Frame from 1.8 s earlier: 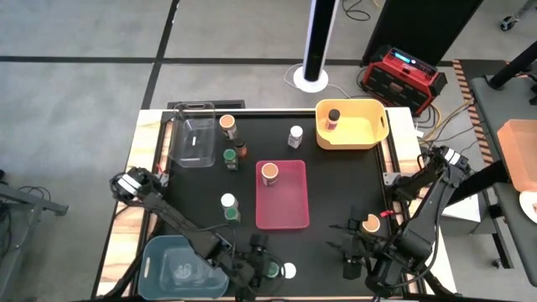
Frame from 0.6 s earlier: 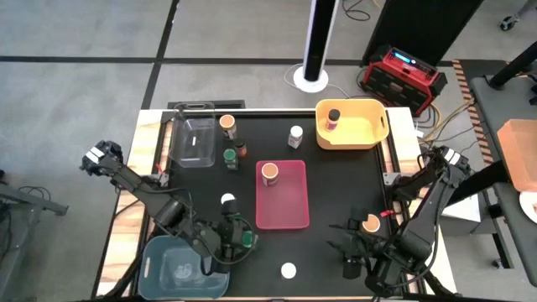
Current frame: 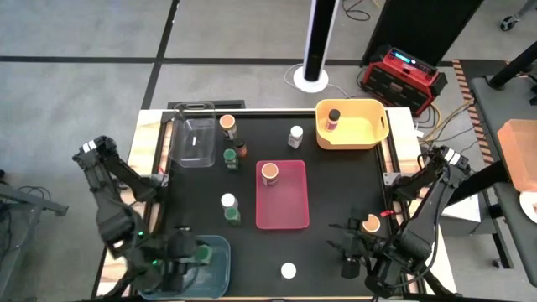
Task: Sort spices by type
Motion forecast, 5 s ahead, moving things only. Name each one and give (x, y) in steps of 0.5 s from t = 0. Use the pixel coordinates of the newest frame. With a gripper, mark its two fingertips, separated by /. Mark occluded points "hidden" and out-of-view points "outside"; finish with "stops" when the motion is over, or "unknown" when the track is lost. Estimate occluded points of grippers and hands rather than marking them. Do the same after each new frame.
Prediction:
green-capped spice jar: (203, 253) (200, 257) (206, 255) (210, 256) (212, 257) stops
left gripper: (210, 247)/(207, 261) (206, 251)/(205, 264) (212, 250)/(210, 263) (215, 250)/(213, 264) (216, 250)/(215, 265) (217, 250)/(216, 268) (213, 247)/(216, 273) (208, 245)/(212, 274) (210, 228)/(215, 261) (219, 208)/(218, 239) (218, 192)/(216, 221)
right gripper: (328, 225)/(326, 242) (326, 226)/(322, 244) (324, 228)/(321, 245) (324, 228)/(321, 245) (324, 228)/(321, 245) (324, 228)/(321, 245) (324, 228)/(321, 245) (324, 228)/(321, 245) (312, 214)/(308, 230) (296, 194)/(293, 210) (295, 209)/(297, 229)

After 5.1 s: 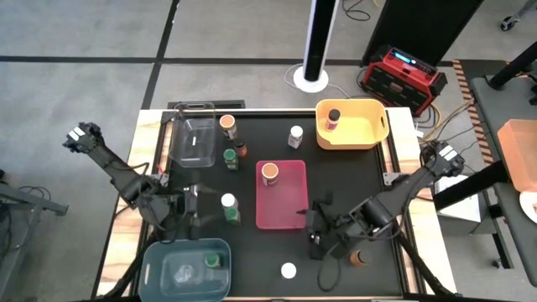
white-capped spice jar: (288, 270) (288, 270) (288, 270) (288, 270) (288, 270) (284, 259) (269, 230) (254, 201) (249, 201) stops
left gripper: (218, 190)/(216, 218) (220, 189)/(220, 213) (223, 189)/(222, 211) (224, 190)/(223, 211) (225, 190)/(224, 211) (226, 190)/(225, 212) (229, 190)/(229, 214) (232, 190)/(233, 216) (239, 187)/(240, 214) (243, 188)/(243, 212) (243, 194)/(243, 208)
right gripper: (295, 211)/(298, 232) (294, 239)/(291, 265) (289, 253)/(286, 280) (285, 256)/(283, 281) (284, 260)/(283, 279) (280, 253)/(279, 267) (266, 223)/(264, 238) (251, 193)/(249, 208) (247, 193)/(245, 208) (246, 194)/(244, 209) (248, 193)/(247, 212)

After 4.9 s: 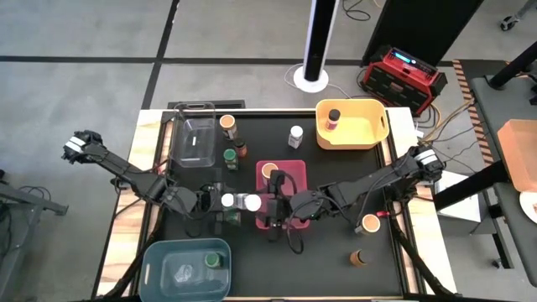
white-capped spice jar: (248, 201) (237, 204) (236, 208) (241, 212) (249, 215) (262, 196) (275, 181) (276, 180) (271, 174) (259, 161) (247, 147)
left gripper: (243, 194)/(243, 208) (241, 195)/(238, 211) (242, 200)/(239, 216) (249, 203)/(245, 219) (256, 204)/(253, 222) (251, 189)/(250, 214) (250, 181)/(253, 204) (262, 177)/(266, 202) (266, 167)/(270, 190) (256, 153)/(260, 172) (245, 140)/(251, 155)
right gripper: (246, 192)/(245, 211) (262, 197)/(261, 221) (255, 197)/(253, 225) (249, 198)/(249, 225) (247, 204)/(248, 225) (260, 187)/(258, 205) (274, 171)/(271, 190) (275, 170)/(272, 189) (278, 169)/(272, 186) (283, 164)/(272, 180) (289, 160)/(273, 174)

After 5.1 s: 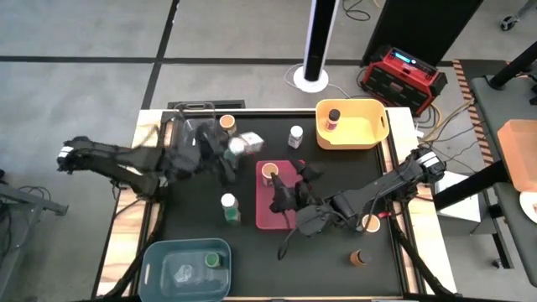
white-capped spice jar: (245, 144) (201, 116) (194, 114) (195, 116) (198, 119) (201, 121) stops
left gripper: (243, 137)/(249, 151) (204, 111)/(203, 123) (199, 112)/(192, 123) (201, 116)/(190, 124) (205, 119)/(193, 126) (208, 120)/(196, 127) (209, 119)/(197, 127) (212, 120)/(196, 128) (214, 120)/(193, 130) (214, 120)/(190, 130) (212, 121)/(194, 136)
right gripper: (290, 159)/(273, 173) (290, 155)/(274, 170) (293, 158)/(277, 168) (304, 159)/(286, 166) (305, 158)/(288, 167) (305, 158)/(288, 167) (305, 158)/(288, 167) (305, 158)/(288, 167) (305, 158)/(288, 167) (305, 158)/(288, 167) (301, 162)/(286, 173)

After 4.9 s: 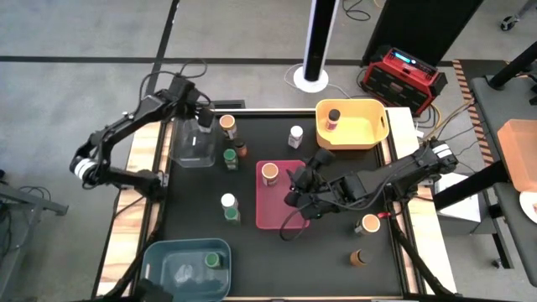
orange-lidded spice jar: (368, 224) (368, 224) (368, 224) (368, 224) (368, 224) (368, 224) (368, 224) (368, 224) (365, 222) (361, 219) (357, 216)
left gripper: (211, 118)/(190, 132) (215, 132)/(206, 151) (226, 152)/(222, 171) (229, 156)/(229, 171) (231, 157)/(233, 173) stops
right gripper: (303, 159)/(286, 169) (295, 172)/(287, 187) (308, 181)/(302, 195) (324, 194)/(318, 211) (353, 214)/(344, 230) (363, 216)/(351, 234) (367, 217)/(355, 235) (367, 217)/(356, 234) (364, 215)/(354, 231) (360, 213)/(351, 228) (357, 211)/(348, 224)

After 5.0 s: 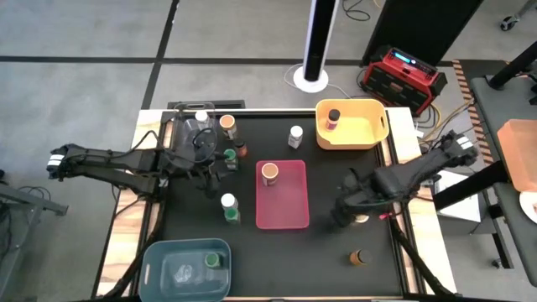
orange-lidded spice jar: (357, 216) (334, 209) (311, 201) (293, 195) (290, 196) (282, 196) (276, 196) stops
right gripper: (357, 211)/(348, 224) (336, 204)/(325, 215) (315, 197)/(303, 206) (299, 193)/(284, 199) (297, 194)/(282, 200) (291, 194)/(274, 200) (288, 191)/(267, 196) (289, 185)/(271, 197) (286, 182)/(278, 205) (283, 184)/(279, 204) (279, 186)/(276, 204)

